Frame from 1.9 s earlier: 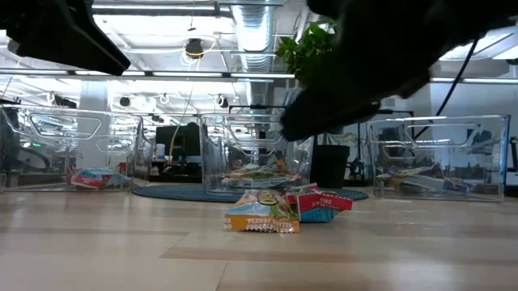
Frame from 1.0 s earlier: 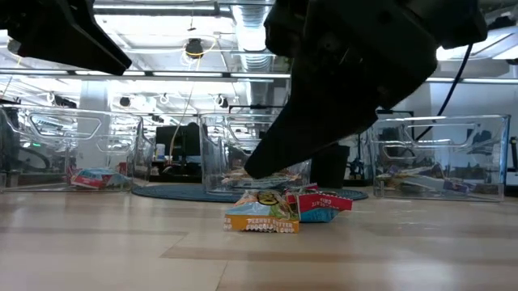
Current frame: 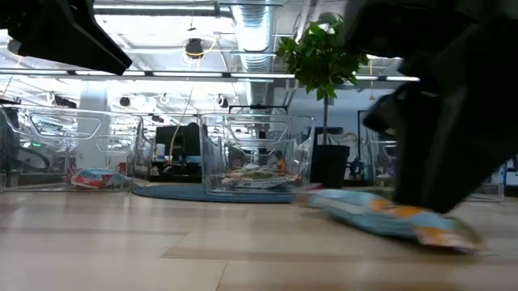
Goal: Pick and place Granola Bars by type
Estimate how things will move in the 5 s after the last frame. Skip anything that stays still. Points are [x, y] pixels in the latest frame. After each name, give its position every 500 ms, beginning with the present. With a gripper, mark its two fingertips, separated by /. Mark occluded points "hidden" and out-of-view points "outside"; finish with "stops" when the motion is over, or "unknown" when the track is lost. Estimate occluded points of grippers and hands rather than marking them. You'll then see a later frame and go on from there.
orange and blue granola bar: [390, 218] [394, 214] [398, 210] [402, 206] [376, 166] [306, 94] [260, 98] [255, 146] [253, 175] stops
red and blue granola bar: [368, 200] [389, 199] [409, 199] [426, 199] stops
robot's left gripper: [131, 65]/[124, 72] [133, 62]/[127, 68] [133, 61]/[127, 68] [133, 61]/[127, 68] [133, 61]/[128, 68] [133, 61]/[128, 68] [133, 61]/[128, 68] [133, 62]/[127, 68] [132, 62]/[127, 69] [133, 61]/[127, 67] [143, 67]/[138, 74]
robot's right gripper: [438, 220]/[410, 220] [422, 135]/[410, 148] [416, 147]/[383, 145] [446, 231]/[389, 213] [406, 189]/[386, 187] [274, 77]/[275, 76] [257, 106]/[260, 106] [255, 112]/[264, 111] [272, 59]/[278, 61] [388, 130]/[380, 123] [435, 169]/[428, 162]

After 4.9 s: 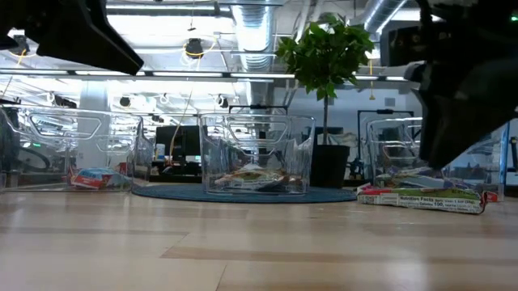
red and blue granola bar: [426, 199] [426, 199] [389, 204] [353, 204] [316, 204] [283, 204] [267, 202] [250, 200] [249, 200] [249, 200] [245, 203]
robot's left gripper: [142, 65]/[138, 71] [143, 68]/[138, 74] [143, 67]/[138, 74] [143, 67]/[138, 74] [146, 64]/[141, 70] [146, 63]/[141, 69] [156, 68]/[142, 71] [237, 94]/[221, 96] [264, 141]/[255, 146] [249, 165]/[242, 168] [241, 210]/[231, 219]
robot's right gripper: [433, 166]/[425, 159] [435, 190]/[429, 183] [397, 182]/[389, 178] [375, 145]/[367, 143] [416, 221]/[406, 213] [289, 163]/[285, 161] [346, 172]/[341, 167] [424, 117]/[419, 109] outside outside outside

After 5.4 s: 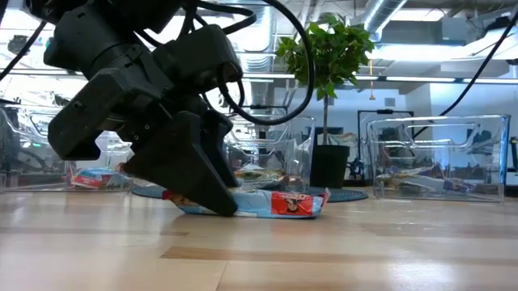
red and blue granola bar: [245, 203] [248, 199] [244, 123] [189, 108] [134, 93] [93, 105] [94, 120] [103, 121] [91, 175] stops
robot's left gripper: [243, 207]/[234, 215] [242, 203]/[236, 208] [241, 132]/[235, 134] [169, 69]/[166, 73] [127, 70]/[127, 75] [84, 103]/[87, 107] [88, 119]/[93, 122] [102, 121]/[108, 124] [102, 119]/[113, 125] [115, 109]/[121, 115] [223, 29]/[226, 32]

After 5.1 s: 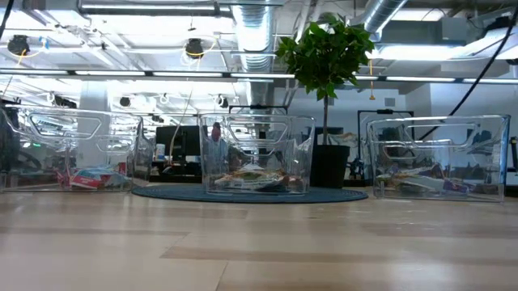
robot's left gripper: [242, 1]/[243, 2] outside outside outside [134, 26]/[127, 17] [140, 50]/[134, 42] [139, 51]/[131, 44] [139, 58]/[132, 52] [141, 76]/[135, 71] stops
robot's right gripper: outside outside outside outside [419, 23]/[412, 31] [424, 35]/[417, 43] [428, 45]/[418, 51] [420, 62]/[412, 66] [413, 68]/[406, 72] [415, 78]/[407, 81] [419, 70]/[411, 74]

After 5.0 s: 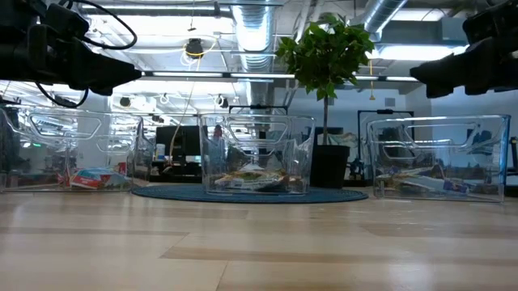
robot's right gripper: [419, 70]/[411, 74] [433, 35]/[422, 39] [430, 51]/[420, 54] [428, 55]/[418, 58] [423, 62]/[414, 66] stops

